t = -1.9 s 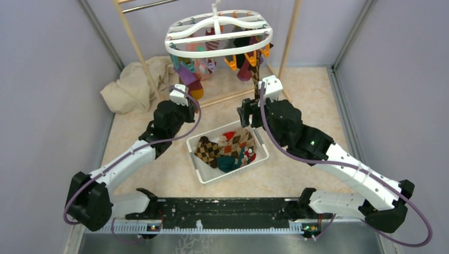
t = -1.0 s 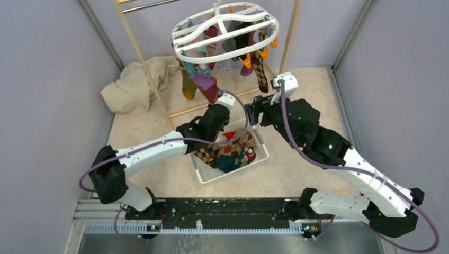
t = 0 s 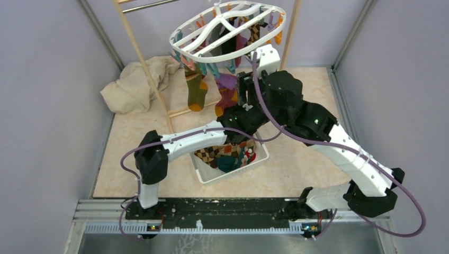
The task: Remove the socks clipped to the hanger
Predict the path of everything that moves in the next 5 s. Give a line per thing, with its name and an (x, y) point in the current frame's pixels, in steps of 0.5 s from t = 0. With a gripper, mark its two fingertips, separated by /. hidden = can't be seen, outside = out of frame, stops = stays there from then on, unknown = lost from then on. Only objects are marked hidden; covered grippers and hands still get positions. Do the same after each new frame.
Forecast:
maroon and purple sock: (227, 95) (226, 95) (226, 95) (226, 95) (225, 95) (224, 95) (224, 95) (224, 94) (221, 92) (217, 92) (213, 91)
brown argyle sock: (255, 49) (256, 48) (256, 49) (257, 51) (259, 53) (257, 50) (256, 49) (256, 50) (257, 54) (257, 57) (257, 59)
robot's left gripper: (226, 109)/(226, 109) (225, 108)/(226, 109) (226, 107)/(227, 108) (227, 107)/(228, 108) (225, 107)/(228, 110) (222, 106)/(226, 111) (223, 106)/(224, 107) (225, 106)/(227, 108) (227, 109)/(229, 111) (233, 114)/(235, 117) (222, 113)/(232, 122)
robot's right gripper: (236, 84)/(253, 78) (223, 78)/(240, 71) (209, 79)/(220, 73) (204, 70)/(214, 66) (211, 68)/(219, 65) (216, 67)/(225, 64) (215, 67)/(228, 62) (213, 70)/(229, 64) (248, 82)/(265, 75) (259, 87)/(268, 87) (255, 91)/(263, 91)

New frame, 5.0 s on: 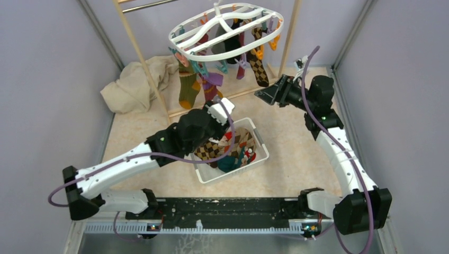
maroon and purple sock: (213, 91) (206, 101) (213, 99) (213, 99) (217, 103) (217, 105) (215, 106) (223, 101) (222, 102) (220, 102) hidden
brown argyle sock: (257, 60) (257, 60) (258, 57) (258, 56) (258, 55) (258, 56) (258, 55) (257, 58) (254, 46) stops
robot's left gripper: (218, 112)/(229, 122) (180, 116)/(201, 121) (193, 109)/(210, 116) (203, 107)/(218, 116) (213, 105)/(214, 106) (211, 105)/(219, 111) (217, 112)/(218, 112) (225, 106)/(225, 106) (223, 110)/(223, 110) (222, 111)/(222, 111) (220, 113)/(220, 113)
robot's right gripper: (255, 93)/(263, 93) (253, 98)/(261, 98) (254, 99)/(262, 99) (254, 100)/(262, 99) (251, 99)/(260, 98) (254, 96)/(264, 93) (254, 96)/(264, 93) (243, 102)/(253, 97) (223, 88)/(234, 80) (210, 83)/(222, 76) (212, 76)/(225, 68)

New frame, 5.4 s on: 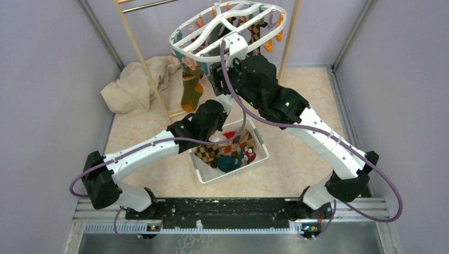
maroon and purple sock: hidden (223, 93) (224, 93) (224, 93) (224, 93) (225, 94) (224, 95) (233, 116) (237, 123) (241, 136) (240, 143)
olive green sock: (192, 89) (190, 89) (192, 90) (191, 89) (192, 90) (193, 90) (192, 90) (189, 89) (198, 93) (200, 99) (211, 98)
pink sock: (177, 62) (177, 62) (177, 62) (177, 62) (177, 62) (177, 62) (177, 62) (178, 62) (182, 68) (182, 78) (181, 80)
brown argyle sock: (255, 48) (255, 48) (257, 49) (258, 50) (258, 51) (257, 51) (257, 51) (257, 51) (254, 45) (244, 39) (238, 39)
robot's left gripper: (222, 113)/(222, 113) (224, 114)/(224, 114) (226, 114)/(226, 114) (227, 114)/(227, 114) (227, 114)/(227, 114) (228, 115)/(228, 115) (228, 115)/(228, 115) (228, 116)/(228, 116) (230, 121)/(230, 121) (236, 133)/(236, 133) (233, 139)/(235, 142)
robot's right gripper: (208, 77)/(223, 68) (208, 71)/(223, 63) (207, 70)/(222, 62) (204, 71)/(219, 64) (203, 69)/(218, 61) (204, 67)/(215, 62) (206, 64)/(211, 62) (206, 65)/(211, 62) (220, 65)/(225, 62) (236, 61)/(241, 59) (252, 57)/(257, 56)

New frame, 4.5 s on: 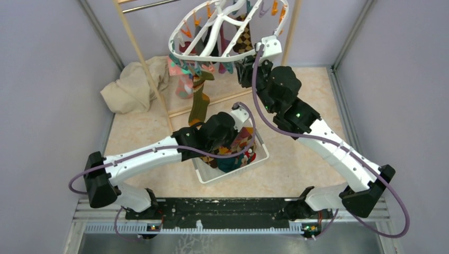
white oval clip hanger: (227, 28) (227, 25) (232, 20) (240, 18) (247, 22) stops
maroon and purple sock: (241, 138) (240, 143) (239, 144) (237, 143) (235, 142) (234, 142) stops
olive green sock: (200, 100) (211, 98) (221, 94) (226, 87) (234, 93) (230, 89) (221, 82) (219, 86) (216, 88) (218, 88) (221, 89)
pink sock: (182, 79) (180, 81) (189, 76) (195, 70) (197, 78) stops
brown argyle sock: (243, 39) (238, 39) (241, 33) (249, 29) (255, 40) (254, 36) (255, 32) (262, 41) (266, 45) (266, 46) (262, 41)
robot's left gripper: (236, 134)/(236, 134) (233, 140)/(235, 142) (223, 139)/(233, 148) (216, 138)/(228, 146) (215, 137)/(227, 145) (213, 136)/(225, 143) (206, 135)/(225, 145) (204, 138)/(223, 148) (206, 139)/(225, 148) (209, 135)/(228, 144) (195, 131)/(213, 136)
robot's right gripper: (237, 61)/(242, 59) (253, 57)/(258, 56) (267, 53)/(272, 53) (270, 52)/(277, 52) (271, 52)/(283, 53) (272, 69)/(288, 70) (263, 103)/(281, 103) (264, 111)/(282, 109) (261, 114)/(278, 112) (261, 116)/(278, 114) (260, 119)/(276, 118)

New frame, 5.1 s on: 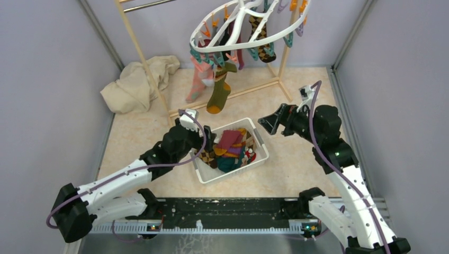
olive green sock: (221, 89) (223, 89) (225, 89) (232, 94) (228, 95) (225, 96) (222, 96) (221, 92) (219, 92) (216, 92) (213, 92)
robot's left gripper: (197, 129)/(215, 134) (214, 116)/(231, 124) (211, 97)/(228, 104) (225, 98)/(239, 107) (235, 103)/(236, 103) (231, 103)/(231, 103) (228, 104)/(228, 104) (223, 105)/(223, 105) (217, 108)/(217, 108) (210, 107)/(210, 107) (205, 108)/(205, 108)
robot's right gripper: (260, 119)/(276, 118) (260, 118)/(276, 116) (260, 118)/(277, 116) (259, 117)/(275, 116) (261, 112)/(277, 110) (253, 96)/(271, 91) (237, 81)/(255, 74) (221, 73)/(239, 66) (214, 68)/(230, 61) (215, 65)/(231, 58) (221, 60)/(237, 55)

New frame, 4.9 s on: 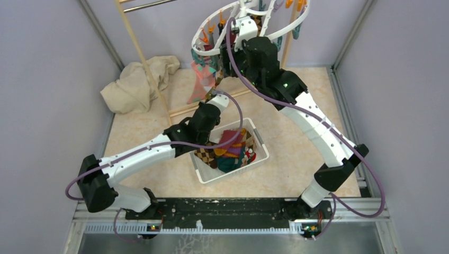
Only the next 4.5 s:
olive green sock: (213, 93) (214, 91) (215, 90) (217, 92) (219, 94) (221, 94) (224, 101) (233, 132) (236, 139) (236, 144)
robot's left gripper: (205, 109)/(205, 109) (204, 108)/(204, 108) (206, 109)/(206, 109) (210, 112)/(210, 112) (215, 115)/(215, 115) (218, 116)/(218, 116) (219, 116)/(219, 116) (219, 120)/(219, 120) (225, 132)/(225, 133) (218, 139)/(232, 151)
robot's right gripper: (221, 61)/(236, 55) (220, 59)/(234, 53) (217, 60)/(229, 55) (215, 61)/(227, 55) (213, 60)/(227, 54) (215, 57)/(225, 53) (215, 56)/(221, 54) (217, 58)/(223, 56) (222, 77)/(238, 72) (235, 87)/(253, 82)

